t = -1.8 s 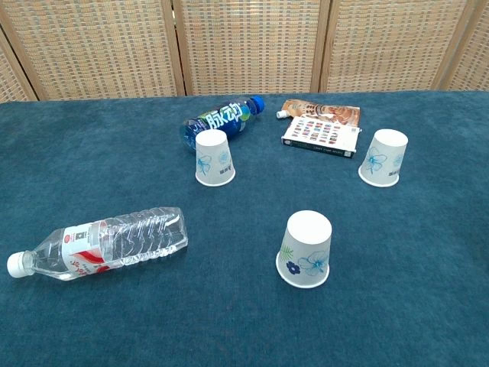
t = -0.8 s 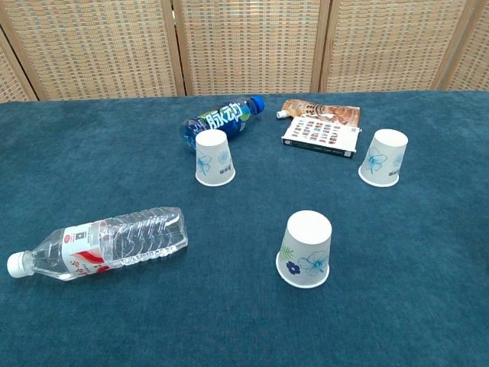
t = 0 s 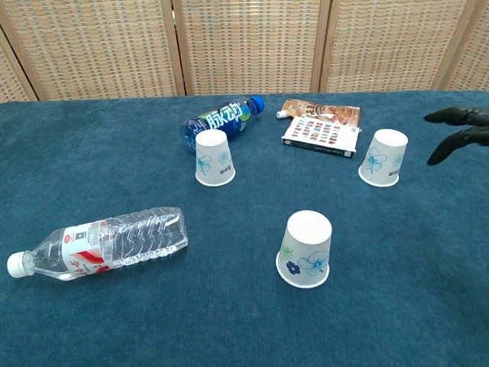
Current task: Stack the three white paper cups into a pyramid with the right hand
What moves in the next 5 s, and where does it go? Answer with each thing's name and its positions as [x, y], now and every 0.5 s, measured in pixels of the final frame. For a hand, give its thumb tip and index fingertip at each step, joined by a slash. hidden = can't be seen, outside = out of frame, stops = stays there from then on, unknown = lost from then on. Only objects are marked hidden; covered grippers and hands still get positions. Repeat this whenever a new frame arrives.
white paper cup with purple and blue flowers: [306, 249] [306, 249] [306, 249] [306, 249] [307, 250] [309, 252] [312, 209] [315, 172] [321, 150] [331, 144] [343, 149]
right robot hand: [487, 231]/[430, 162] [401, 255]/[342, 183] [356, 259]/[301, 192] [322, 262]/[270, 200] [313, 263]/[273, 215] [316, 265]/[293, 231] [317, 220]/[297, 186] [319, 181]/[301, 148] [321, 156]/[308, 128] [331, 149]/[320, 123] [343, 153]/[331, 128]

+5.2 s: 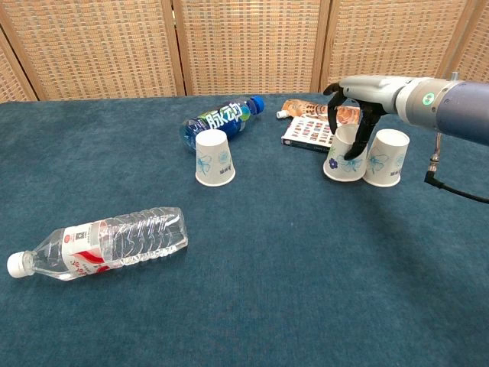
white paper cup with blue flowers: [214, 158] [214, 158] [214, 158] [214, 158] [214, 158] [214, 158] [214, 158] [215, 166] [233, 135] [286, 104] [354, 101]
right robot hand: [347, 157]/[335, 132] [347, 162]/[320, 125] [345, 153]/[315, 107] [293, 134]/[261, 87] [248, 148]/[221, 107] [228, 155]/[203, 115] [232, 164]/[209, 128] [228, 173]/[212, 138] [248, 141]/[229, 104] [302, 111]/[284, 70] [370, 109]/[353, 69]

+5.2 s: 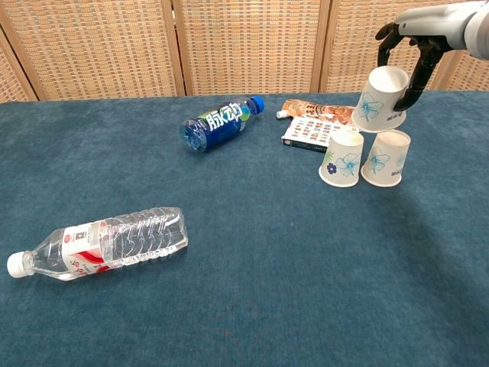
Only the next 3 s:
white paper cup with blue flowers: [381, 100] [373, 110] [374, 114] [378, 113] stops
right robot hand: [397, 108]/[381, 68] [387, 117]/[372, 78] [390, 122]/[374, 83] [396, 117]/[376, 80] [423, 110]/[397, 65] [458, 101]/[426, 42] outside

